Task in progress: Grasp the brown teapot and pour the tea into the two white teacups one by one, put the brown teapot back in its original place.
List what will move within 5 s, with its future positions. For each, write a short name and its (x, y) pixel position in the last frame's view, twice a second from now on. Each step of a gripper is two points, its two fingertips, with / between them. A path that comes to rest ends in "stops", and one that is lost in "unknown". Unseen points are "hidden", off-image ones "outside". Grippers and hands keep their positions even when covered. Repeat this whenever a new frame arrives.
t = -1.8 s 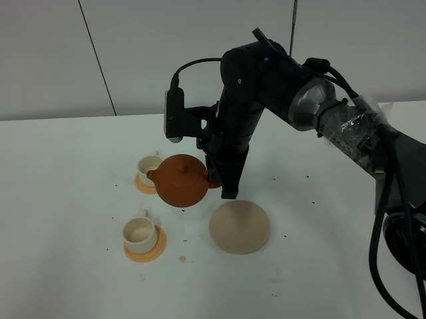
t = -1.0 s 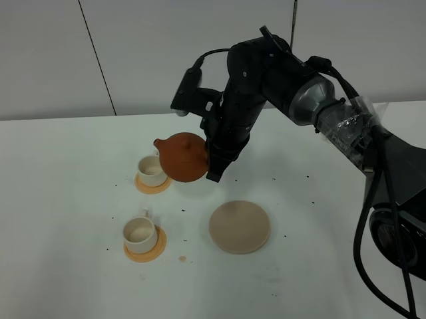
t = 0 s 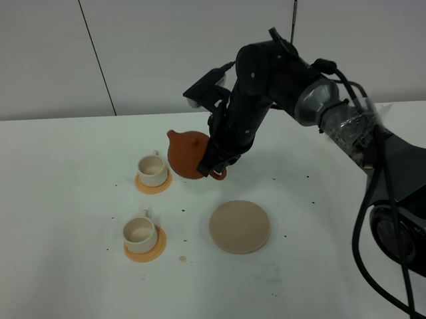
brown teapot: (191, 155) (195, 159) (198, 161) (198, 159) (194, 161) (190, 166) (192, 169) (192, 172) (192, 173) (192, 172) (183, 154)
black robot gripper: (212, 172)/(218, 164) (216, 175)/(222, 167) (219, 177)/(225, 169) (219, 175)/(225, 167) (218, 174)/(222, 166) (216, 177)/(220, 169) (218, 180)/(221, 172) (218, 182)/(222, 174) (218, 183)/(222, 175) (218, 182)/(222, 174) (210, 163)/(213, 155)

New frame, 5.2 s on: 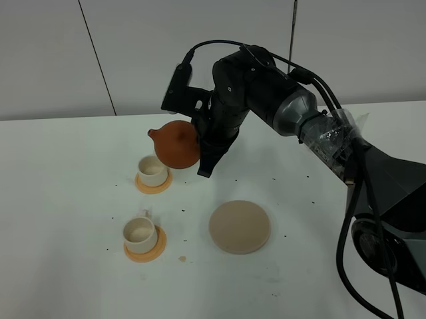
brown teapot: (178, 144) (189, 136) (189, 142) (187, 143) (185, 142) (181, 142) (183, 146) hidden hidden hidden hidden
black robot gripper: (206, 153)/(209, 145) (214, 146)/(218, 138) (213, 150)/(216, 142) (211, 150)/(213, 142) (210, 147)/(211, 139) (206, 146)/(206, 138) (207, 149)/(207, 141) (208, 149)/(208, 141) (207, 150)/(207, 142) (205, 151)/(204, 143) (203, 153)/(202, 145)

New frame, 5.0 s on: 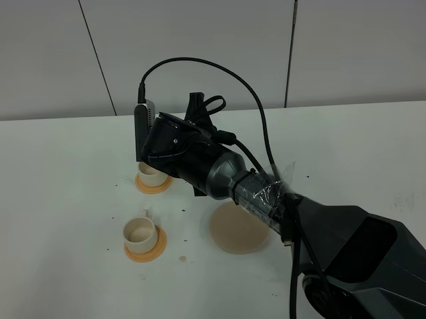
brown teapot: hidden hidden hidden (182, 154) (184, 153) (187, 150) (185, 144) (183, 139) (179, 134) (175, 132) (176, 128)
black robot gripper: (203, 153)/(202, 145) (203, 152)/(202, 145) (200, 151)/(198, 143) (202, 153)/(200, 145) (206, 153)/(204, 145) (209, 150)/(206, 142) (207, 144)/(205, 136) (205, 138)/(202, 130) (202, 133)/(199, 125) (198, 130)/(196, 122) (200, 126)/(196, 118)

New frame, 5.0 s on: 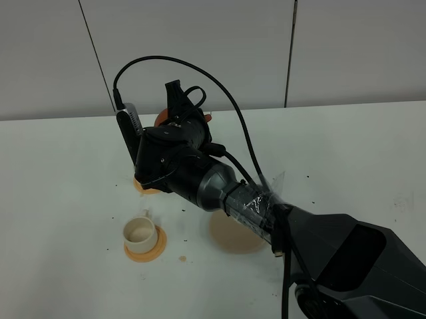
brown teapot: (176, 128) (175, 129) (179, 139) (176, 138) (172, 138) stops
black robot gripper: (200, 126)/(196, 118) (198, 127)/(195, 119) (202, 135)/(199, 127) (199, 133)/(196, 125) (196, 133)/(192, 126) stops

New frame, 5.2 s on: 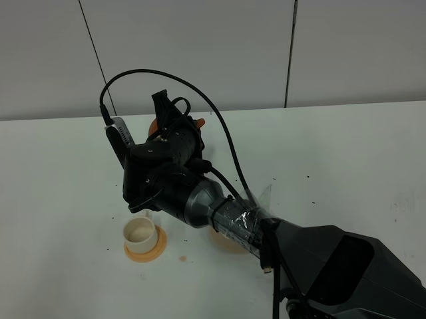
brown teapot: (170, 136) (171, 135) (172, 134) (172, 134) (173, 135) (174, 137) (175, 139) hidden (175, 149) (179, 137) (188, 134)
black robot gripper: (194, 131)/(190, 124) (195, 130)/(191, 122) (196, 129)/(192, 122) (196, 129)/(192, 122) (196, 130)/(192, 123) (197, 134)/(194, 127) (198, 139)/(195, 131) (199, 147)/(198, 139) (200, 155)/(202, 147) (201, 149)/(205, 141) (212, 146)/(216, 138)

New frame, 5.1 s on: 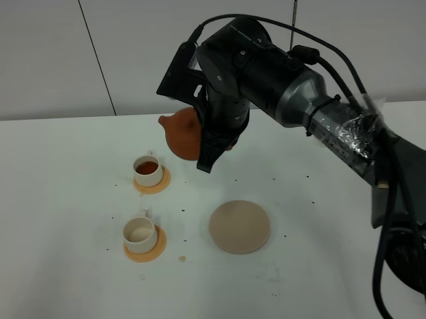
brown teapot: (190, 134) (195, 170) (194, 193) (176, 221) (166, 247) (162, 240) (174, 231) hidden hidden hidden hidden
black robot gripper: (214, 146)/(218, 137) (222, 182)/(225, 173) (222, 205)/(226, 195) (204, 232)/(208, 223) (194, 258)/(198, 248) (190, 251)/(194, 241) (201, 240)/(204, 230) (199, 237)/(201, 227) (198, 233)/(198, 224) (196, 228)/(195, 219) (194, 224)/(194, 215)

